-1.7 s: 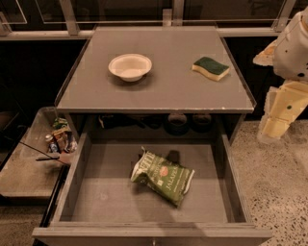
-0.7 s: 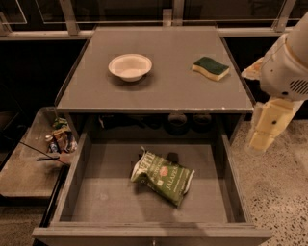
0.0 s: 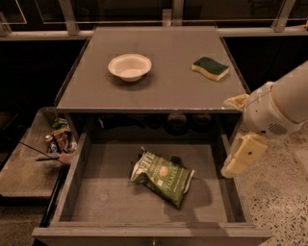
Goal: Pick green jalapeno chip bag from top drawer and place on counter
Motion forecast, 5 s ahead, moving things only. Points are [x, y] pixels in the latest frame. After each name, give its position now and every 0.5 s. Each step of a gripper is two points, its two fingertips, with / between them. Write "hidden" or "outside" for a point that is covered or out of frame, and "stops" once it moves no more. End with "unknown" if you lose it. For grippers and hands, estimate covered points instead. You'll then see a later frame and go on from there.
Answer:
robot gripper: [226, 174]/[224, 102] [217, 172]/[222, 103] [207, 173]/[215, 108] [195, 180]/[203, 118] [179, 194]/[187, 138] [168, 201]/[180, 148] [160, 203]/[179, 154] [156, 201]/[178, 155] [152, 198]/[175, 157] [151, 193]/[171, 160] [151, 189]/[168, 163]

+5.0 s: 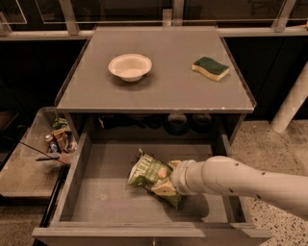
green jalapeno chip bag: [159, 179] [159, 178] [164, 172] [171, 162] [179, 153] [182, 114] [178, 94] [173, 83] [171, 69] [177, 62] [180, 62]
robot gripper: [151, 189]/[168, 163] [151, 187]/[167, 164] [158, 180]/[171, 158] [168, 170]/[179, 150] [178, 160]/[186, 142] [183, 121]/[190, 101] [178, 101]/[186, 81] [172, 89]/[180, 70] [171, 75]/[177, 57] [175, 67]/[182, 51] [179, 66]/[187, 52]

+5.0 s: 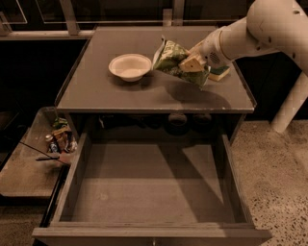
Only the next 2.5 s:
green jalapeno chip bag: [180, 62] [175, 72] [173, 75] [173, 75] [172, 75] [175, 76]
robot gripper: [179, 66]/[187, 52] [173, 75]/[180, 62] [171, 79]/[178, 65] [171, 79]/[177, 65] [171, 80]/[177, 65] [169, 93]/[181, 61]

